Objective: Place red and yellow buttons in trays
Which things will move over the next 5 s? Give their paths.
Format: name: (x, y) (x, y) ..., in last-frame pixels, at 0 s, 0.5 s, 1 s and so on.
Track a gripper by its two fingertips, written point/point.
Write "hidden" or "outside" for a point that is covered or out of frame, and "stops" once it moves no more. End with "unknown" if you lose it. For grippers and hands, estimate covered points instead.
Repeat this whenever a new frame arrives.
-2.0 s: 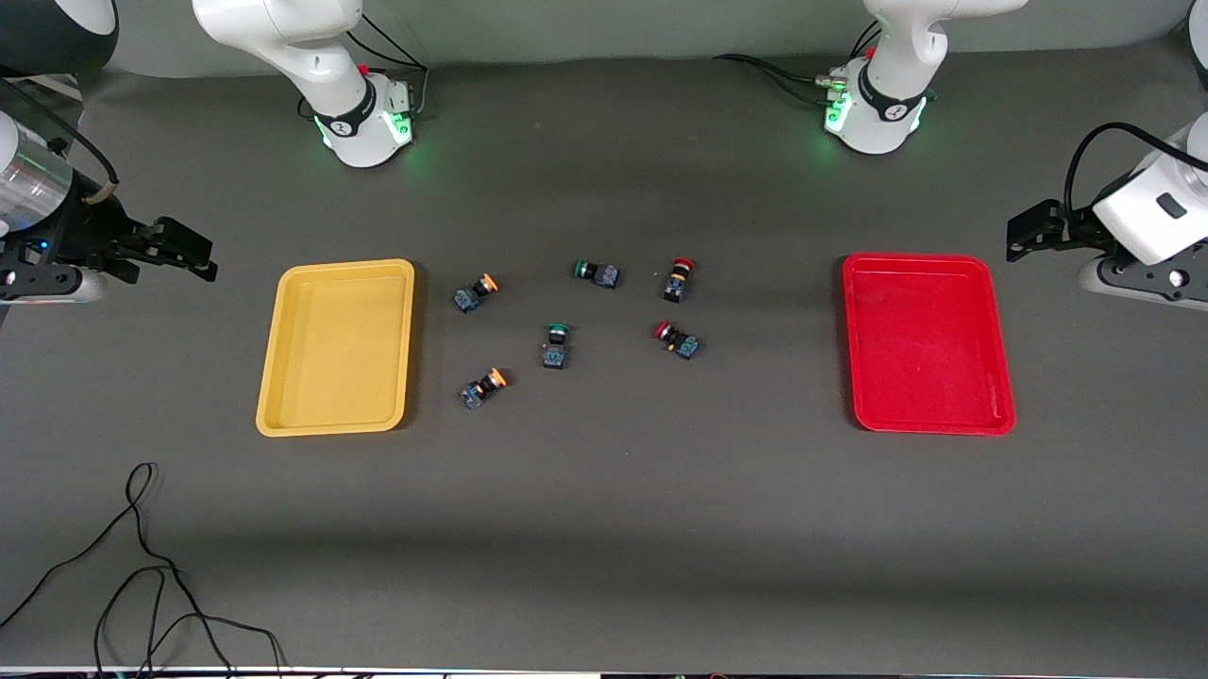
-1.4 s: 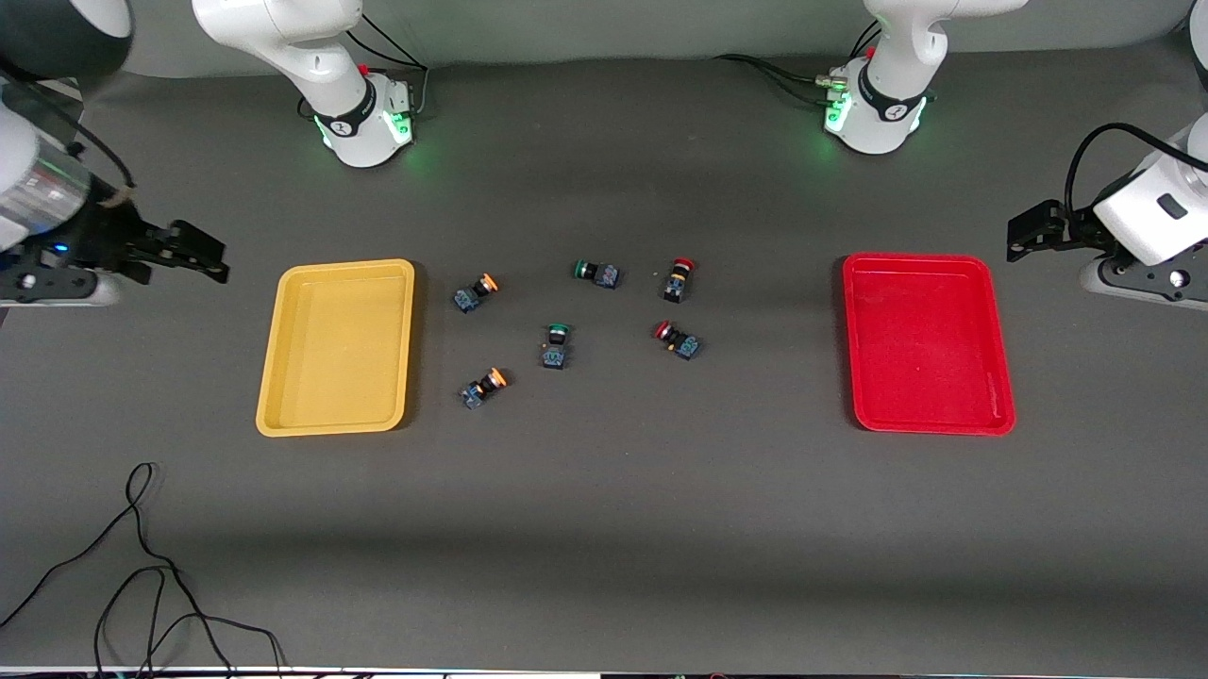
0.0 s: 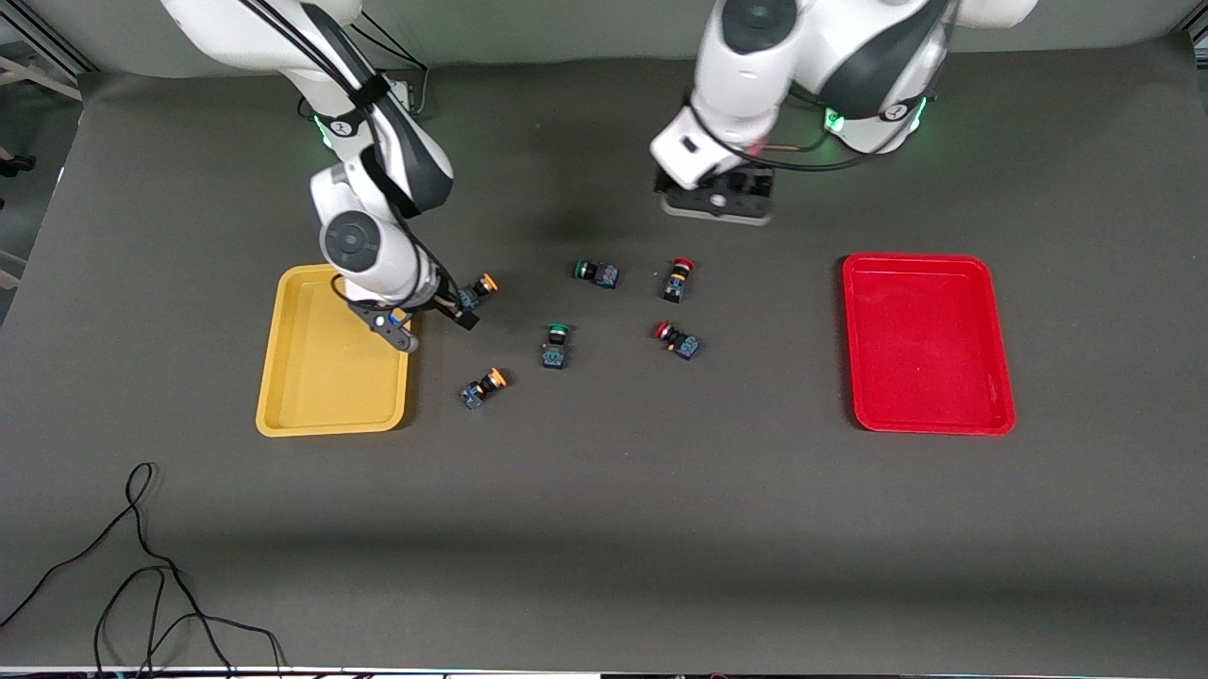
yellow-capped push button: (478, 292) (478, 292) (468, 292) (408, 292) (338, 294) (333, 304) (344, 307) (344, 307) hidden hidden hidden
red-capped push button: (678, 279) (678, 279) (678, 279) hidden hidden hidden (883, 323) (883, 345) stops
robot's left gripper: (676, 205)/(737, 211) (652, 237)/(705, 245) (651, 268)/(697, 277) (662, 282)/(687, 286) (668, 292)/(685, 291) (797, 292)/(817, 288) (875, 329)/(894, 326) (876, 349)/(893, 348) (886, 349)/(940, 345) (817, 336)/(873, 319) (673, 338)/(718, 309)
robot's right gripper: (432, 288)/(469, 318) (451, 285)/(484, 316) (458, 289)/(478, 307) (423, 288)/(439, 304) (324, 290)/(342, 304) (325, 301)/(341, 313) (308, 298)/(342, 325) (359, 330)/(397, 362) (437, 371)/(473, 403) (459, 379)/(493, 410) (456, 388)/(479, 408)

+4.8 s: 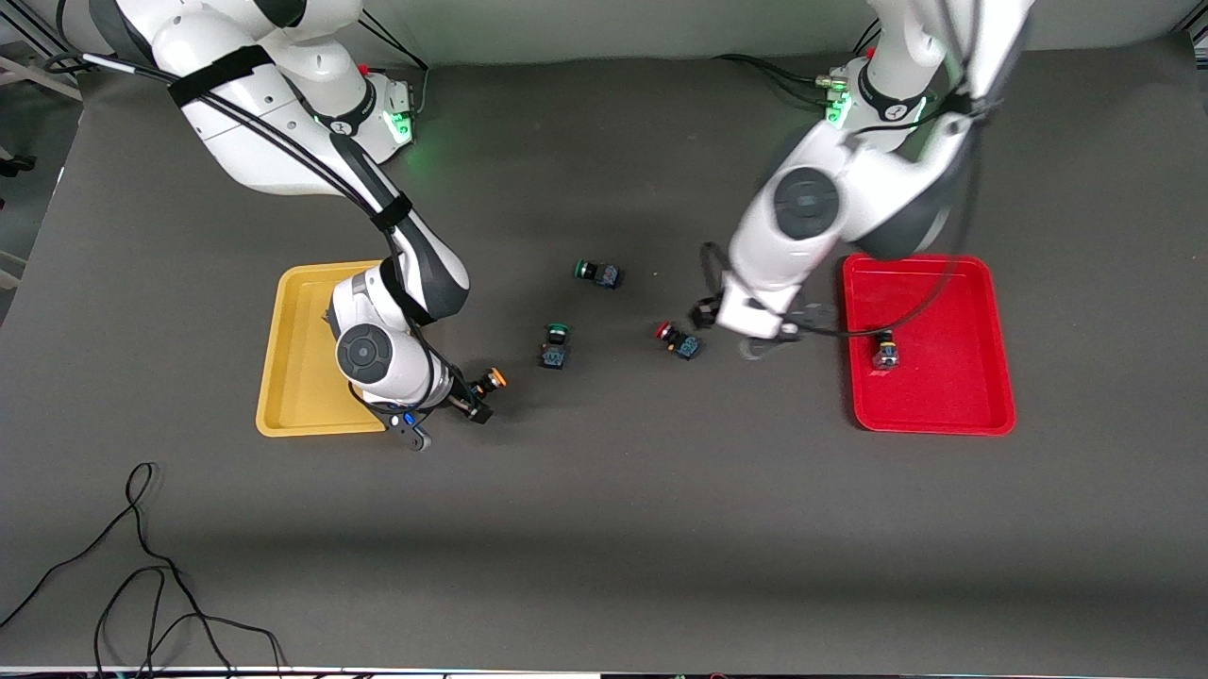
yellow-capped push button: (483, 387) (473, 388) (385, 368) (357, 372) (347, 376) stops
red-capped push button: (678, 339) (678, 339) (678, 339) (679, 339) (760, 312) (843, 313) (928, 333) (949, 339) stops
robot's left gripper: (708, 325)/(758, 300) (669, 369)/(704, 335) (670, 372)/(695, 343) (675, 371)/(689, 355) (712, 353)/(735, 342) (882, 320)/(909, 316) (947, 344)/(972, 343) (939, 354)/(970, 353) (980, 348)/(1041, 345) (1016, 298)/(1087, 298) (1020, 268)/(1098, 272)
robot's right gripper: (453, 383)/(485, 411) (452, 399)/(464, 410) (360, 378)/(375, 389) (337, 383)/(351, 392) (319, 385)/(334, 395) (304, 378)/(342, 403) (250, 357)/(296, 377) (151, 267)/(210, 275) (129, 227)/(192, 230) (132, 260)/(197, 263) (131, 268)/(200, 268)

